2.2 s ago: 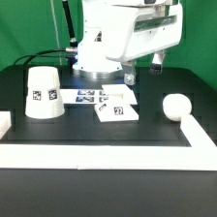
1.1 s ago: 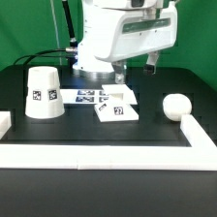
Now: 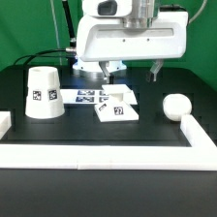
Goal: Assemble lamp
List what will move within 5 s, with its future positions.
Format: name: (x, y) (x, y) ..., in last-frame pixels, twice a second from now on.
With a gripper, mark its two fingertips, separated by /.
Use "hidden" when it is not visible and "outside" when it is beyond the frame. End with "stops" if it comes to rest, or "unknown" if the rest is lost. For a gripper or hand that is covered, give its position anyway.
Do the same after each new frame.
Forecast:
white lamp base: (116, 105) (116, 105) (116, 105) (116, 105) (116, 105) (116, 105) (117, 105) (118, 106) (123, 112) (135, 122) (150, 130)
gripper: (111, 83)/(145, 81) (104, 84)/(137, 82) (104, 84)/(137, 83) (101, 86)/(133, 84) (100, 90)/(131, 88) (101, 93)/(131, 91) (105, 93)/(128, 92) (105, 93)/(128, 92) (110, 100)/(135, 99) (122, 109)/(149, 107) (138, 116)/(166, 114)

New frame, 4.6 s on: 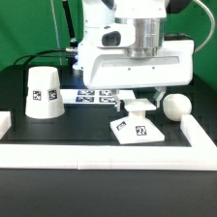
white lamp base: (137, 123) (154, 131) (164, 137) (171, 138) (173, 138) stops
gripper: (126, 111)/(153, 109) (140, 118)/(169, 116) (149, 124)/(180, 122) (156, 125)/(188, 123) (155, 123)/(193, 121) (151, 106)/(187, 104) (154, 90)/(187, 88) (166, 91)/(198, 89) (163, 90)/(195, 88) (166, 94)/(198, 93) (163, 96)/(194, 95)

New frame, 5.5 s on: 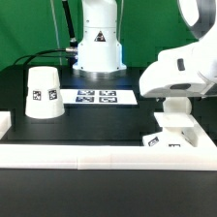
white lamp bulb: (177, 107) (175, 106) (173, 106) (171, 105) hidden (172, 94) (175, 83) (178, 68) (175, 70) (165, 73) (160, 75)
gripper: (163, 99)/(194, 98) (161, 105)/(191, 104) (156, 109)/(186, 108) (151, 111)/(181, 111) (154, 111)/(179, 111) (156, 105)/(180, 100) (161, 91)/(186, 85) (161, 75)/(187, 69) (159, 83)/(185, 76) (150, 80)/(177, 75) (145, 81)/(172, 78)

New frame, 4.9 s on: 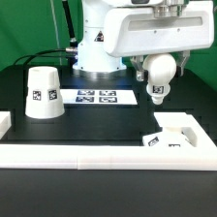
white lamp bulb: (159, 76) (162, 73) (164, 70) (166, 68) (169, 67) (170, 72) (175, 72) (176, 76) (178, 81) (177, 85) (176, 88)
gripper: (146, 80)/(173, 76) (144, 82)/(171, 79) (151, 71)/(180, 68) (150, 70)/(176, 70) (156, 64)/(182, 65) (159, 67)/(184, 69) (162, 67)/(187, 69) (165, 72)/(190, 74) (168, 78)/(192, 79) (166, 83)/(190, 84) (165, 82)/(189, 84)

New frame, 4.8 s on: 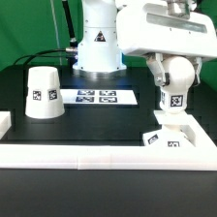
white lamp bulb: (176, 88) (175, 87) (174, 87) (173, 86) (175, 86) (182, 86) (181, 85) (178, 85) stops
gripper: (166, 83)/(190, 85) (161, 82)/(188, 85) (163, 72)/(191, 76) (163, 70)/(191, 74) (171, 75)/(199, 75) (174, 77)/(201, 72) (169, 78)/(197, 74) (172, 78)/(194, 74) (168, 78)/(196, 74) (162, 76)/(198, 75) (162, 75)/(197, 77)

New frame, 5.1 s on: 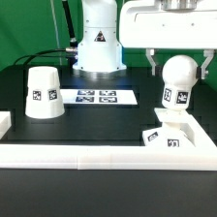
white lamp bulb: (179, 85) (176, 87) (174, 87) (174, 87) (175, 87) (175, 87) (175, 87) (175, 87) (176, 87) (175, 87) (172, 88)
gripper: (163, 75)/(197, 77) (161, 75)/(198, 78) (156, 78)/(200, 78) (157, 79)/(198, 77) (163, 81)/(195, 77) (168, 84)/(188, 78) (170, 84)/(181, 78) (170, 84)/(181, 78) (164, 83)/(188, 80) (158, 82)/(192, 81) (154, 81)/(190, 82)

